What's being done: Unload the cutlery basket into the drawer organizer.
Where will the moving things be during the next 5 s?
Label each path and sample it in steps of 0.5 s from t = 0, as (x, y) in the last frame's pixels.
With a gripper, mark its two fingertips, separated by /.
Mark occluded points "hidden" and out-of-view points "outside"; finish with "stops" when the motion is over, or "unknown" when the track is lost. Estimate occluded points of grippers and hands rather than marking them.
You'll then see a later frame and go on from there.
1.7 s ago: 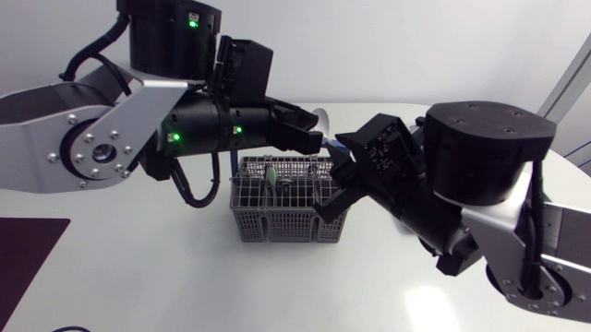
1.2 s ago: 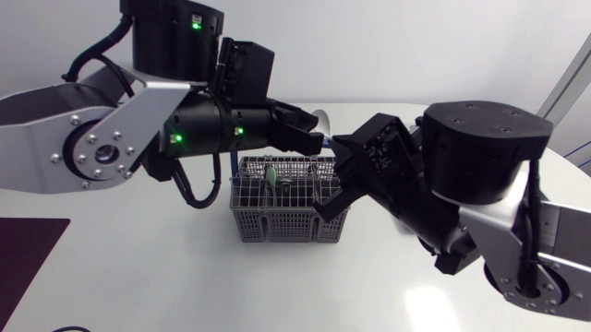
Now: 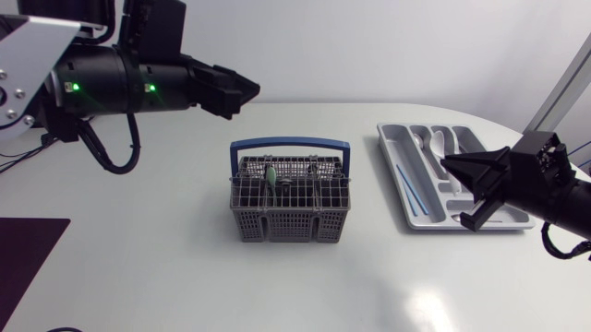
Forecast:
white plastic spoon: (445, 162) (468, 184) (476, 204) (478, 213) (481, 216) hidden hidden hidden hidden hidden hidden
robot's left gripper: (238, 90)/(262, 99) (246, 136)/(267, 149) (247, 149)/(267, 163) (253, 152)/(273, 167) (264, 156)/(283, 176) (263, 184)/(274, 214) (285, 180)/(289, 212) (285, 172)/(284, 197) (285, 186)/(284, 199) (286, 188)/(286, 193) (288, 189)/(288, 190)
robot's right gripper: (440, 161)/(441, 160) (465, 186)/(466, 185) (471, 213)/(471, 211) (477, 215)/(478, 206) (461, 185)/(472, 156) (406, 211)/(418, 179) (390, 241)/(402, 208) (382, 241)/(395, 208) (378, 245)/(391, 210) (370, 249)/(384, 213) (345, 247)/(362, 211)

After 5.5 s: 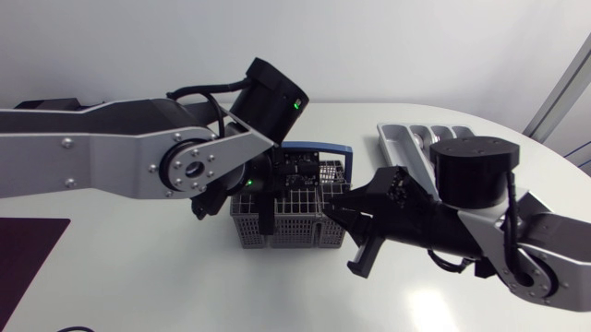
small metal spoon: hidden hidden (294, 167) (314, 154) (323, 156) (327, 156) (327, 156) (325, 158) (336, 173) (398, 198) (449, 211)
robot's left gripper: (287, 182)/(287, 183) (290, 171)/(290, 172) (289, 154)/(289, 154) (304, 133)/(304, 133) (305, 133)/(305, 133) (307, 138)/(307, 138) (306, 138)/(306, 138) (305, 138)/(306, 138) (275, 76)/(309, 99) (253, 92)/(279, 123) (253, 109)/(275, 142)
robot's right gripper: (322, 213)/(328, 202) (311, 203)/(311, 203) (325, 186)/(332, 177) (329, 176)/(341, 164) (324, 171)/(337, 158) (318, 162)/(332, 150) (314, 156)/(319, 151) (317, 153)/(318, 152) (333, 169)/(334, 169) (407, 188)/(407, 187) (441, 221)/(441, 221)

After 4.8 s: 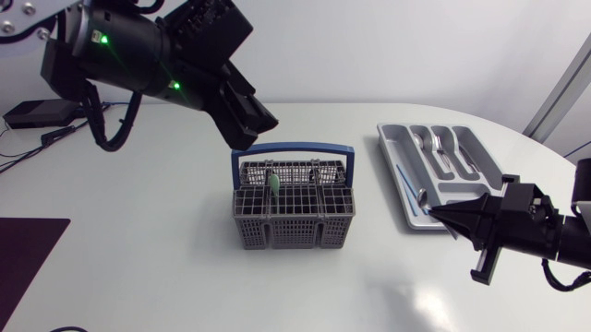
small metal spoon: (436, 213) (468, 207) (488, 206) (487, 210) (484, 210) (482, 210) (482, 210) (482, 210) hidden hidden hidden
robot's left gripper: (254, 101)/(277, 135) (255, 117)/(278, 149) (262, 127)/(284, 160) (267, 130)/(290, 163) (265, 136)/(284, 172) (278, 144)/(275, 190) (282, 174)/(262, 211) (277, 190)/(256, 213) (280, 176)/(260, 197) (277, 187)/(267, 197) (270, 187)/(267, 190)
robot's right gripper: (428, 213)/(428, 212) (468, 204)/(468, 204) (478, 204)/(478, 204) (478, 210)/(478, 210) (477, 202)/(483, 172) (456, 203)/(466, 168) (417, 231)/(428, 190) (400, 244)/(411, 200) (400, 247)/(412, 202) (400, 251)/(412, 205) (400, 255)/(412, 209)

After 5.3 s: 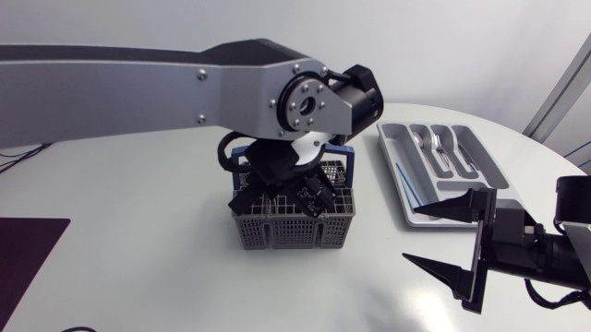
robot's left gripper: (271, 184)/(269, 185) (272, 177)/(262, 186) (275, 187)/(258, 200) (272, 182)/(254, 194) (272, 181)/(255, 194) (270, 185)/(252, 196) (264, 178)/(244, 189) (265, 173)/(244, 184) (258, 169)/(236, 181) (262, 160)/(239, 172) (252, 159)/(250, 160)
robot's right gripper: (400, 257)/(412, 210) (400, 259)/(413, 212) (400, 259)/(413, 212) (400, 259)/(413, 212) (400, 259)/(413, 212) (400, 261)/(413, 213) (400, 265)/(413, 217) (399, 265)/(414, 215) (399, 269)/(413, 218) stops

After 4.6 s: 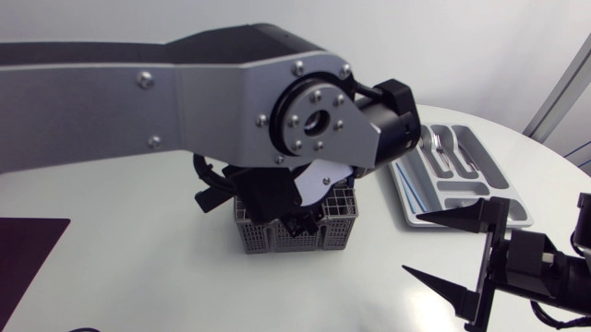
green plastic spoon: hidden hidden hidden (349, 179) (348, 193) (346, 201) (344, 201) (342, 203) (351, 202) (390, 207) (442, 198)
robot's left gripper: (262, 158)/(239, 171) (254, 157)/(252, 158) (286, 161)/(285, 162) (321, 185)/(320, 187) (328, 206)/(327, 207) (326, 205)/(324, 206) (324, 205)/(322, 206) (319, 199)/(318, 200) (306, 193)/(305, 194) (289, 158)/(273, 212) (265, 146)/(259, 199)
robot's right gripper: (399, 269)/(415, 216) (396, 272)/(411, 219) (383, 258)/(393, 199) (364, 224)/(370, 179) (346, 221)/(348, 182) (345, 225)/(345, 201) (345, 216)/(345, 209) (344, 215)/(345, 211) (349, 213)/(349, 210) (392, 219)/(392, 216) (453, 202)/(453, 200)

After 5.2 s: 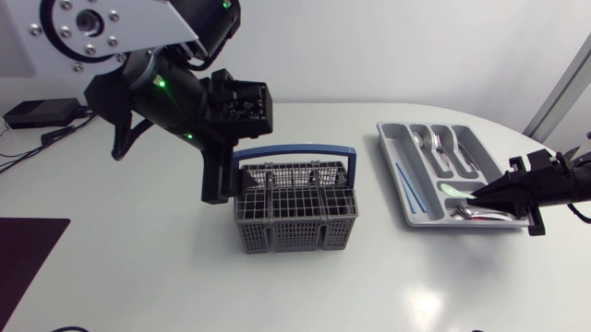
green plastic spoon: (464, 195) (477, 202) (477, 207) (476, 212) stops
robot's left gripper: (255, 143)/(253, 195) (236, 143)/(240, 190) (235, 144)/(240, 190) (234, 142)/(240, 189) (204, 153)/(214, 198) (204, 179)/(216, 220) (223, 189)/(233, 227) (226, 184)/(236, 220) (222, 177)/(234, 211) (178, 143)/(201, 175) (144, 155)/(176, 188)
robot's right gripper: (465, 204)/(465, 202) (478, 208)/(478, 206) (478, 212)/(478, 210) (478, 206)/(477, 189) (458, 199)/(458, 173) (373, 205)/(379, 180) (354, 208)/(363, 186) (350, 203)/(361, 181) (351, 203)/(363, 181) (381, 189)/(399, 161) (421, 188)/(453, 158)

